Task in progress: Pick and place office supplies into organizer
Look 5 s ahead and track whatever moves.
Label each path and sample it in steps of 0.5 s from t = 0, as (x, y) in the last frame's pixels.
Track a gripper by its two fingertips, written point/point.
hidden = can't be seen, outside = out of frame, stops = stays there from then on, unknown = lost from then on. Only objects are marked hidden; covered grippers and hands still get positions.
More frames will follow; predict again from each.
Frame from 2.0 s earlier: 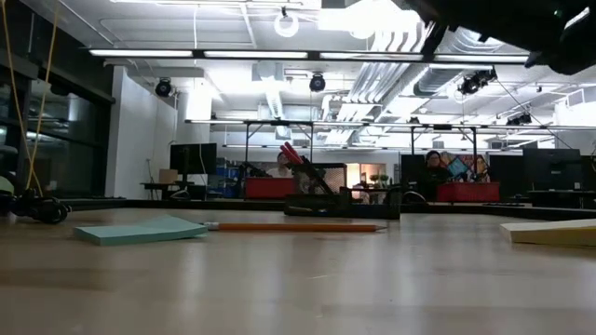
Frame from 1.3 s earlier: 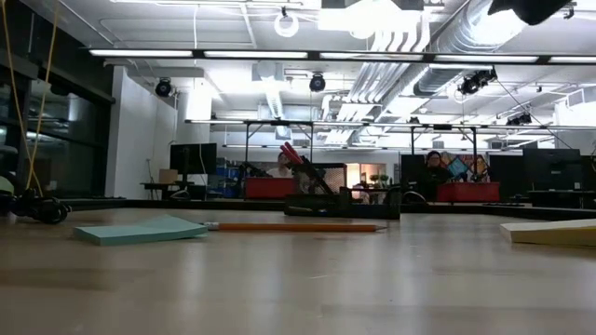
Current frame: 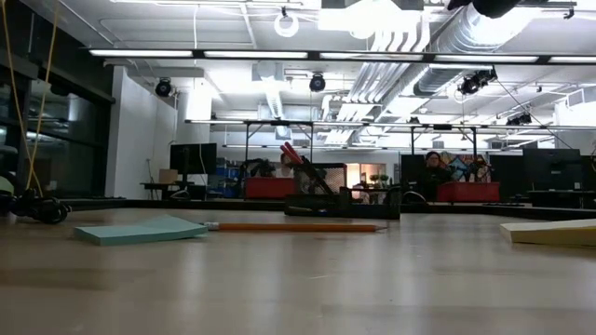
orange pencil: hidden hidden (315, 87) (325, 124) (318, 136) (317, 174) stops
robot's left gripper: outside outside (307, 40)/(308, 39) (323, 100)/(324, 100) (318, 111)/(320, 111) (327, 99)/(329, 97) (330, 104)/(330, 102) (321, 49)/(321, 49) (318, 27)/(318, 26) (321, 17)/(321, 17) (322, 10)/(322, 10)
robot's right gripper: outside outside/(320, 4) (377, 81)/(369, 94) (369, 123)/(371, 130) (366, 126)/(368, 131) (365, 126)/(368, 131) (380, 145)/(382, 149) (399, 91)/(397, 104) (401, 141)/(392, 153) (336, 196)/(328, 201) (349, 226)/(341, 226)

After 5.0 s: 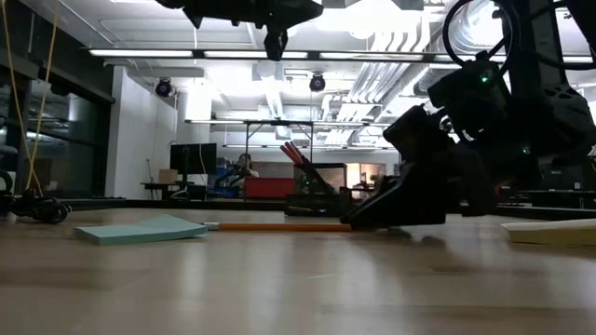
orange pencil with eraser: (294, 227) (294, 227) (294, 227) (294, 227) (296, 227) (299, 227) (301, 227) (300, 227) (298, 227) (318, 196) (346, 100)
robot's left gripper: (322, 10)/(322, 10) (323, 9)/(323, 9) (323, 9)/(323, 9) (325, 1)/(325, 1) (324, 2)/(324, 1) (324, 2)/(324, 1) (325, 2)/(325, 2) (325, 4)/(325, 4) (325, 4)/(325, 4) (325, 6)/(325, 6) outside
robot's right gripper: (349, 226)/(341, 226) (345, 247)/(340, 245) (352, 251)/(347, 250) (348, 242)/(340, 244) (359, 213)/(348, 219) (364, 233)/(357, 235) (364, 245)/(358, 243) (347, 257)/(343, 255) (347, 261)/(346, 261) (334, 202)/(334, 202) (343, 105)/(343, 105)

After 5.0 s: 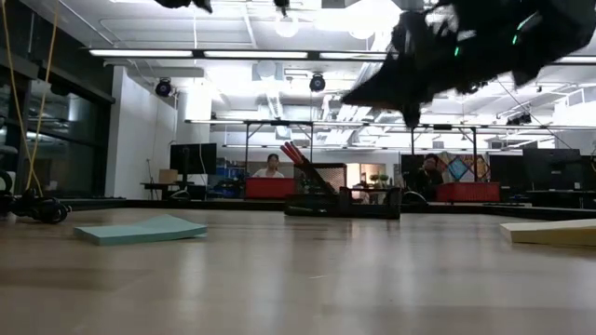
orange pencil with eraser: (346, 100) hidden hidden hidden hidden hidden (307, 49) (320, 116) (330, 154) (326, 165) (319, 169)
robot's left gripper: outside outside outside outside outside outside (312, 47)/(313, 47) (324, 106)/(325, 105) (331, 138)/(333, 136) (327, 130)/(335, 126) (342, 24)/(343, 15)
robot's right gripper: (343, 105)/(343, 105) outside outside outside outside outside outside/(380, 6) outside outside outside/(385, 9) (403, 41)/(408, 55)

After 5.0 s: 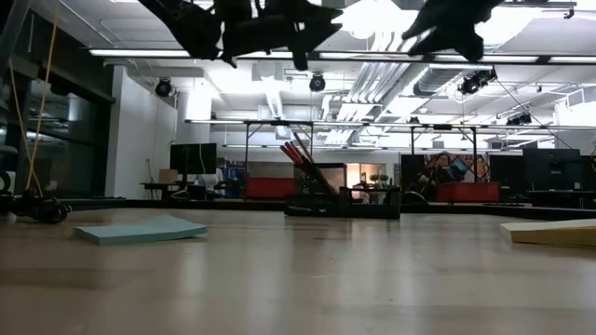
yellow sticky note pad: (573, 233) (573, 233) (572, 233) (569, 232) (562, 232) (552, 231) (535, 231) (502, 231) (473, 232) stops
robot's left gripper: (342, 24)/(343, 15) (360, 21)/(357, 9) (368, 8)/outside (368, 5)/outside (369, 8)/(368, 1) (369, 8)/(368, 1) (368, 7)/(368, 1) (368, 7)/(368, 1) (368, 6)/(367, 0) (361, 1)/outside (349, 88)/(348, 85)
robot's right gripper: (403, 41)/(408, 55) (486, 98)/(496, 115) outside outside (574, 222)/outside (534, 210)/(567, 239) (514, 203)/(546, 232) (502, 223)/(527, 244) (439, 167)/(439, 167) (439, 136)/(439, 136) (481, 160)/(490, 178)

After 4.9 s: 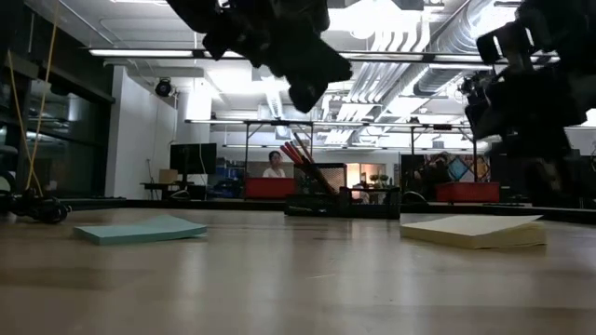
yellow sticky note pad: (473, 232) (473, 232) (473, 232) (473, 232) (479, 221) (485, 209) (481, 213) (463, 195) (438, 177) (427, 165) (416, 140)
robot's left gripper: (350, 74)/(349, 69) (346, 156)/(346, 155) (388, 199)/(388, 199) (401, 231)/(401, 231) (411, 235)/(411, 235) (425, 237)/(425, 237) (398, 240)/(398, 240) (364, 222)/(364, 222) (380, 193)/(379, 193) (345, 182)/(338, 150) (336, 138)/(334, 99)
robot's right gripper: (471, 146)/(475, 157) (502, 177)/(518, 200) (505, 187)/(523, 209) (504, 191)/(527, 217) (499, 204)/(525, 230) (476, 213)/(511, 252) (472, 220)/(483, 233) (458, 205)/(467, 219) (423, 180)/(427, 187) (418, 169)/(421, 175) (396, 131)/(398, 138)

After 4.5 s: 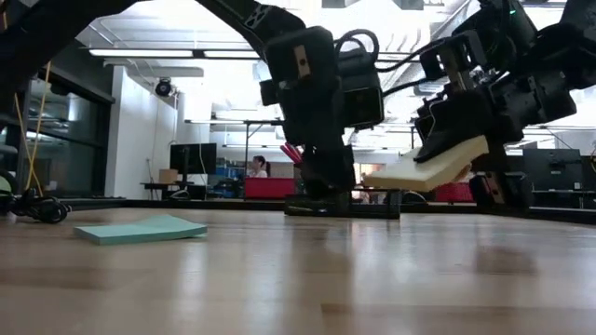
yellow sticky note pad: (427, 165) (416, 140) (405, 115) (388, 101) (361, 104) (337, 97) (333, 85) (332, 79) (331, 73) stops
robot's left gripper: (345, 182)/(338, 150) (336, 138)/(334, 99) (348, 134)/(348, 98) (365, 90)/(364, 78) (294, 110)/(293, 106) (315, 97)/(315, 94) (322, 78)/(322, 76) (320, 73)/(320, 71) (311, 74)/(311, 72) stops
robot's right gripper: (418, 169)/(421, 175) (396, 131)/(398, 138) (389, 114)/(390, 122) (387, 107)/(388, 116) (387, 90)/(391, 119) (375, 73)/(380, 116) (357, 100)/(365, 129) (352, 77)/(357, 107) (352, 71)/(357, 103) (352, 61)/(354, 94) (349, 61)/(350, 86)

